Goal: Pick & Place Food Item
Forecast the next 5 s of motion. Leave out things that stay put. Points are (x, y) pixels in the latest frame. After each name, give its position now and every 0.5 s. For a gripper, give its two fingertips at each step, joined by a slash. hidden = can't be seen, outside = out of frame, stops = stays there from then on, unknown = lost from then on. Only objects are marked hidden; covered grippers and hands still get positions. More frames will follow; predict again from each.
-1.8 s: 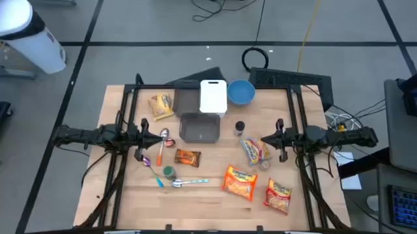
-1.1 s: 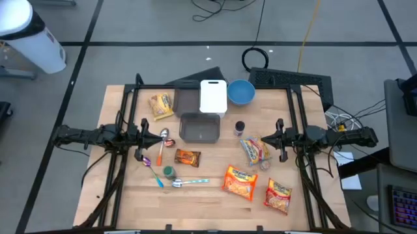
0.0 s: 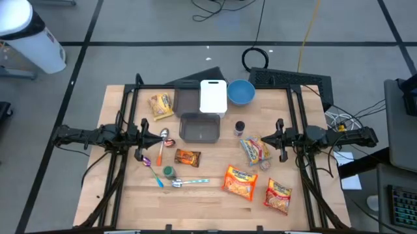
robot's left gripper: (163, 139)/(163, 141) (163, 139)/(163, 141) (163, 139)/(163, 141) (163, 139)/(163, 140) (150, 126)/(149, 127) (135, 107)/(134, 108) (145, 100)/(145, 101) (161, 99)/(162, 101) (180, 107)/(180, 108) (176, 110)/(177, 113) (172, 103)/(177, 113)
robot's right gripper: (259, 142)/(259, 142) (259, 140)/(259, 140) (262, 133)/(262, 133) (239, 126)/(239, 126) (226, 126)/(226, 126) (229, 121)/(229, 121) (229, 115)/(229, 115) (222, 106)/(222, 106) (214, 113)/(214, 113) (214, 116)/(215, 113) (214, 119)/(216, 109)

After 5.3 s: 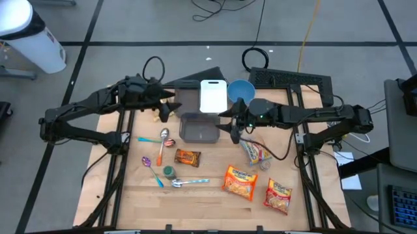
robot's left gripper: (175, 94)/(182, 103) (184, 98)/(191, 102) (155, 121)/(167, 123) (155, 135)/(167, 135) (158, 141)/(169, 140) (161, 140)/(171, 139) (160, 139)/(171, 138) (157, 139)/(168, 137) (159, 138)/(165, 137) stops
robot's right gripper: (217, 125)/(219, 116) (221, 112)/(223, 101) (222, 111)/(225, 102) (223, 112)/(225, 103) (223, 112)/(225, 103) (224, 105)/(227, 97) stops

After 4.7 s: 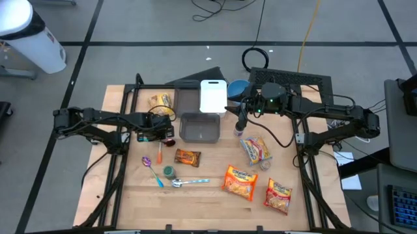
orange-handled spoon: (160, 145) (161, 144) (163, 141) (164, 134) (163, 107) (173, 96) (187, 103) (192, 107) (195, 109) (197, 110) (199, 112)
robot's left gripper: (161, 138)/(164, 138) (162, 138)/(162, 138) (163, 138)/(164, 138) (165, 129)/(166, 129) (162, 98)/(162, 98) (177, 89)/(177, 90) (189, 101)/(189, 102) (197, 107)/(197, 107) (200, 108)/(200, 108) stops
robot's right gripper: (225, 107)/(228, 99) (225, 108)/(228, 100) (225, 108)/(228, 100) (225, 109)/(228, 101) (225, 111)/(227, 104) (214, 99)/(216, 96) (203, 96)/(206, 95) (204, 97)/(206, 95) (203, 98)/(206, 96) (204, 98)/(205, 97) (203, 101)/(204, 100)

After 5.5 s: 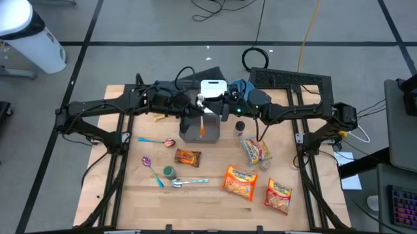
orange-handled spoon: (201, 114) (202, 115) (202, 116) (203, 116) (207, 119) (209, 126) stops
robot's left gripper: (204, 112)/(204, 113) (204, 114)/(204, 114) (204, 114)/(204, 114) (203, 111)/(203, 118) (191, 96)/(191, 103) (194, 102)/(193, 109) (200, 108)/(197, 114) (202, 109)/(200, 116) (203, 110)/(201, 115) stops
robot's right gripper: (202, 102)/(203, 99) (202, 103)/(203, 101) (202, 103)/(202, 103) (202, 105)/(202, 105) (205, 112)/(205, 112) (205, 118)/(205, 118) stops

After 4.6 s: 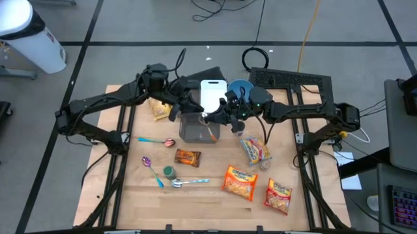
orange-handled spoon: (208, 125) (208, 125) (208, 125) (208, 125) (208, 121) (205, 117) (195, 104) (184, 95) (182, 94) (183, 99) (201, 98)
robot's left gripper: (203, 111)/(203, 111) (203, 111)/(202, 113) (203, 113)/(202, 115) (205, 115)/(205, 115) (205, 113)/(205, 113) (204, 111)/(204, 111) (191, 99)/(191, 99) (186, 91)/(186, 91) (184, 96)/(184, 97) (189, 98)/(189, 99) (201, 97)/(201, 97)
robot's right gripper: (205, 118)/(205, 118) (205, 117)/(205, 117) (205, 117)/(205, 117) (206, 118)/(206, 118) (206, 118)/(205, 116) (207, 112)/(205, 108) (208, 104)/(207, 100) (206, 109)/(206, 104) (206, 105)/(208, 101) (208, 103)/(210, 99) (207, 109)/(209, 102)

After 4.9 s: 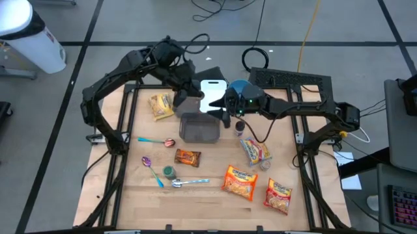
orange-handled spoon: (199, 97) (205, 101) (206, 102) (207, 103) (207, 100) (209, 91) (205, 92) (196, 109) (196, 122) (199, 127) (200, 130)
robot's left gripper: (201, 96)/(201, 96) (206, 96)/(206, 97) (207, 96)/(207, 96) (208, 93)/(208, 94) (203, 74)/(203, 81) (174, 63)/(175, 72) (172, 77)/(172, 85) (163, 85)/(163, 92) (156, 86)/(156, 93) (161, 88)/(161, 94) (162, 88)/(162, 95)
robot's right gripper: (207, 111)/(209, 104) (205, 106)/(207, 98) (205, 108)/(206, 103) (206, 107)/(206, 107) (206, 107)/(206, 107) (208, 100)/(208, 100) (207, 98)/(207, 98) (201, 118)/(201, 118) (200, 128)/(200, 128) (204, 130)/(204, 130) (206, 132)/(206, 132)

